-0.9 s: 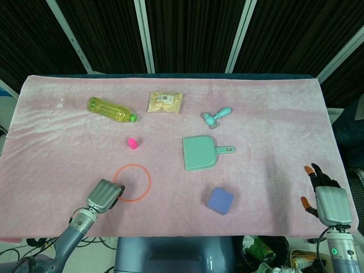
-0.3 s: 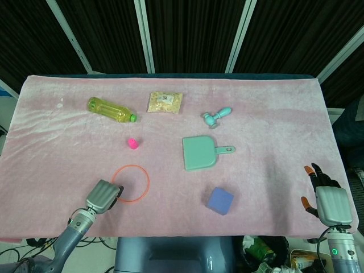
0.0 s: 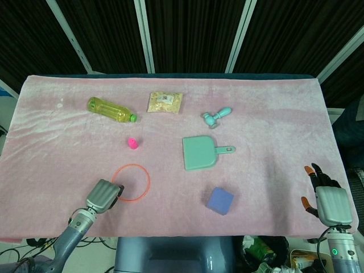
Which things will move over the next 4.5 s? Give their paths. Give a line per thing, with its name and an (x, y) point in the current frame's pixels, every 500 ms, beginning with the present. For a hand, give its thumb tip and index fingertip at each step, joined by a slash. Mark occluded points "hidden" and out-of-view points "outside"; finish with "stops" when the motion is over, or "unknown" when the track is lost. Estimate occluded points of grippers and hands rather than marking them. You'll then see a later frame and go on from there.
orange plastic ring: (131, 183) (132, 181) (136, 170) (146, 155) (143, 144) (138, 140) (138, 145) stops
left robot hand: (118, 194)/(121, 188) (119, 193)/(122, 187) (121, 185)/(124, 181) (130, 171)/(133, 167) (129, 160)/(132, 156) (126, 156)/(128, 152) (127, 163)/(131, 153) (130, 170)/(136, 154) (118, 181)/(125, 158) (76, 192)/(77, 156)

